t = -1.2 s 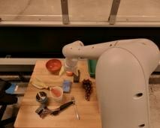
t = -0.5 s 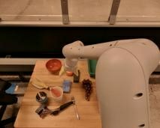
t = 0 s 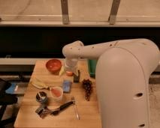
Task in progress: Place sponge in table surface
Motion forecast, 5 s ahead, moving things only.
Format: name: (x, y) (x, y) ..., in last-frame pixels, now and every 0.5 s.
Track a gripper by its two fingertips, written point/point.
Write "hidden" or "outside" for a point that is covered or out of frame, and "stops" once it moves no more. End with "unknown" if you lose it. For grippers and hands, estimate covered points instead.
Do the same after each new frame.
blue sponge: (67, 86) (67, 86) (67, 86) (67, 86) (67, 86) (67, 86) (67, 86) (67, 83) (66, 76) (66, 67) (67, 67)
robot's right gripper: (62, 75)/(78, 75) (62, 75)/(78, 75) (62, 75)/(78, 74) (56, 77)/(72, 75) (60, 82)/(76, 79) (62, 85)/(77, 84) (63, 87)/(74, 87) (68, 86)/(70, 86) (67, 77)/(68, 77) (68, 66)/(69, 66) (69, 67)/(70, 67)

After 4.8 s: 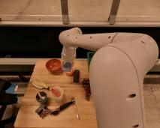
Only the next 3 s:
blue sponge: (67, 65) (67, 71) (65, 81) (65, 86) (66, 86) stops
robot's right gripper: (69, 65)/(70, 65) (68, 71)/(69, 71) (66, 82)/(67, 82) (62, 88)/(70, 87) (60, 88)/(74, 87) (61, 87)/(75, 86) (61, 82)/(75, 82)

